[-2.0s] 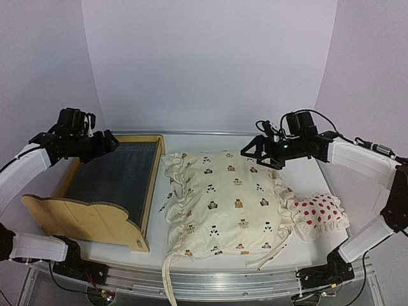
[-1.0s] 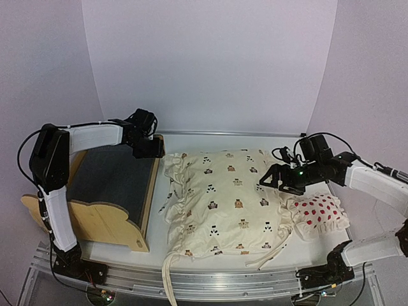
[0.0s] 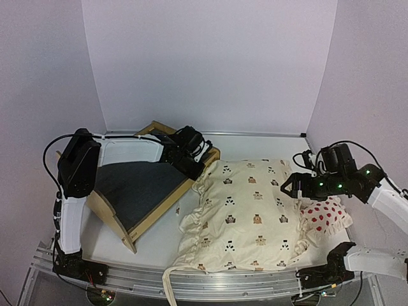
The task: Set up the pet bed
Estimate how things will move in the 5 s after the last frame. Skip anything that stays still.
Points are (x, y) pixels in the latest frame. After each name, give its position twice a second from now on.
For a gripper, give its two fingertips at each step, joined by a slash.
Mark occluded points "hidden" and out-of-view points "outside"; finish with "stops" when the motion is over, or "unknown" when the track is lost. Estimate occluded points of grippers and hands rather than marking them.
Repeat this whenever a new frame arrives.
wooden pet bed frame: (136, 186) (136, 186) (137, 185) (141, 178) (145, 171) (160, 160) (171, 153) (178, 150) stops
cream bear-print cushion: (245, 217) (245, 217) (245, 217) (245, 217) (245, 217) (249, 220) (254, 223) (259, 227) (259, 227) (258, 226) (250, 220)
small strawberry-print pillow: (324, 218) (324, 218) (324, 218) (324, 218) (324, 218) (326, 220) (329, 222) (330, 224) (330, 224) (330, 224) (329, 227)
robot's left gripper: (197, 173)/(200, 175) (177, 154)/(198, 164) (143, 155)/(167, 159) (126, 169)/(148, 172) (124, 169)/(146, 172) (130, 154)/(155, 157) (135, 154)/(159, 155) (151, 158)/(173, 160) (183, 170)/(204, 176) (211, 215)/(229, 225) (226, 237)/(226, 237)
robot's right gripper: (281, 189)/(302, 192) (251, 162)/(270, 165) (213, 150)/(230, 149) (201, 152)/(211, 147) (205, 147)/(206, 147) (226, 151)/(227, 151) (246, 158)/(247, 158) (243, 160)/(264, 158) (264, 158)/(289, 159) (278, 201)/(301, 203) (271, 185)/(294, 187)

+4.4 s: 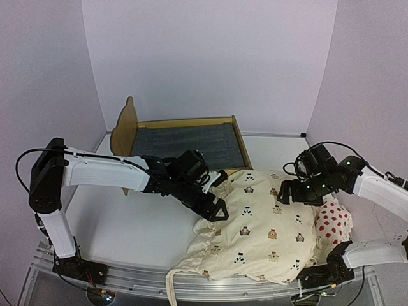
cream bear-print cushion: (259, 227) (251, 221) (243, 214) (235, 213) (228, 216) (224, 219) (224, 220) (232, 210) (223, 157) (208, 114) (196, 118)
small strawberry-print pillow: (330, 224) (329, 227) (329, 230) (327, 232) (324, 233) (323, 233) (323, 233) (323, 233) (320, 233) stops
robot's left gripper: (209, 209)/(227, 218) (224, 239)/(226, 240) (229, 187)/(229, 187) (171, 153)/(196, 163) (144, 180)/(171, 185) (149, 218)/(172, 219) (167, 224)/(177, 223) (188, 186)/(188, 186) (192, 94)/(192, 94) (177, 76)/(177, 76) (167, 87)/(167, 87)
robot's right gripper: (278, 198)/(302, 200) (271, 186)/(293, 189) (274, 171)/(297, 174) (265, 172)/(287, 175) (264, 181)/(281, 191) (266, 196)/(279, 209) (265, 201)/(270, 209) (270, 169)/(270, 169) (257, 106)/(257, 106) (246, 90)/(246, 90) (236, 101)/(236, 101)

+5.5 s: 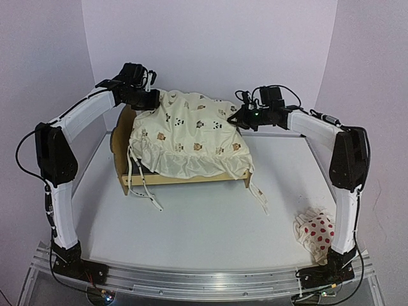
wooden pet bed frame: (178, 150) (178, 150) (178, 150) (178, 150) (179, 150) (191, 156) (203, 164) (212, 170) stops
cream bear-print cushion: (191, 136) (187, 141) (183, 145) (183, 146) (184, 146) (194, 152) (209, 162) (221, 171) stops
robot's left gripper: (158, 104)/(158, 104) (150, 114)/(152, 114) (141, 111)/(163, 108) (118, 118)/(143, 116) (106, 148)/(129, 148) (117, 157)/(129, 157) (136, 160)/(143, 160) (138, 163)/(153, 162) (111, 159)/(135, 155) (107, 171)/(131, 169) (108, 172)/(127, 169)
robot's right gripper: (228, 121)/(228, 121) (221, 128)/(221, 128) (218, 127)/(235, 133) (237, 143)/(253, 146) (245, 164)/(249, 164) (259, 173)/(261, 173) (279, 194)/(281, 195) (288, 202)/(300, 205) (277, 157)/(299, 163) (167, 154)/(191, 147) (167, 173)/(183, 164)

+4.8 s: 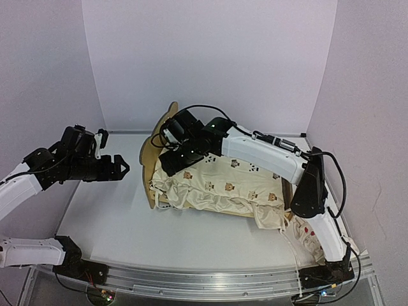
cream bear-print cushion: (221, 171) (221, 172) (221, 172) (221, 172) (228, 171) (234, 171) (237, 171) stops
robot's left gripper: (106, 171)/(128, 168) (114, 173)/(131, 170) (116, 175)/(133, 172) (121, 176)/(135, 174) (144, 161)/(157, 162) (163, 171)/(176, 175) (175, 189)/(186, 193) (183, 195)/(190, 198) (182, 194)/(188, 196) (179, 191)/(186, 194) (183, 190)/(189, 192)
robot's right gripper: (165, 169)/(184, 159) (167, 181)/(183, 169) (160, 183)/(175, 167) (175, 178)/(176, 177) (184, 157)/(184, 157) (203, 148)/(203, 148) (213, 149)/(213, 149) stops

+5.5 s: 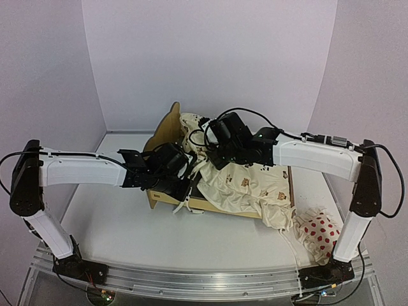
robot's left gripper: (188, 190)/(188, 190) (188, 186)/(188, 186) (188, 161)/(188, 161) (183, 146)/(183, 146) (174, 158)/(174, 158) (168, 166)/(168, 166) (174, 169)/(174, 169) (180, 168)/(180, 168) (170, 171)/(170, 171) (167, 174)/(169, 174) (162, 174)/(177, 177)
robot's right gripper: (216, 149)/(216, 149) (217, 150)/(217, 150) (218, 144)/(218, 144) (217, 147)/(217, 147) (212, 156)/(212, 156) (208, 159)/(208, 159) (212, 156)/(212, 156) (214, 155)/(214, 155) (212, 155)/(212, 155) (207, 159)/(207, 159) (209, 158)/(209, 158)

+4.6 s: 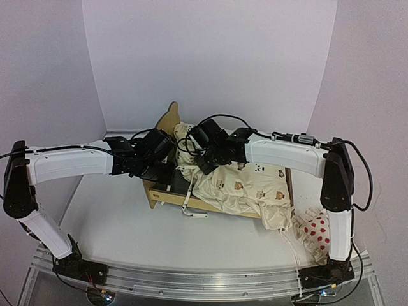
wooden pet bed frame: (212, 170) (212, 170) (212, 170) (214, 170) (218, 168) (220, 166) stops
robot's left gripper: (167, 175)/(171, 175) (158, 171)/(175, 174) (130, 158)/(157, 162) (150, 159)/(151, 159) (156, 155)/(158, 155) (157, 152)/(158, 152) (156, 151)/(159, 151) (139, 155)/(156, 159) (150, 190)/(163, 198) (161, 201)/(172, 207) (163, 199)/(175, 206)
robot's right gripper: (207, 159)/(207, 159) (208, 159)/(208, 159) (203, 165)/(203, 165) (203, 167)/(204, 166) (196, 170)/(208, 162) (176, 202)/(188, 193) (186, 213)/(199, 206) (194, 203)/(207, 197) (212, 194)/(226, 188) (219, 196)/(233, 191) (220, 197)/(233, 191)

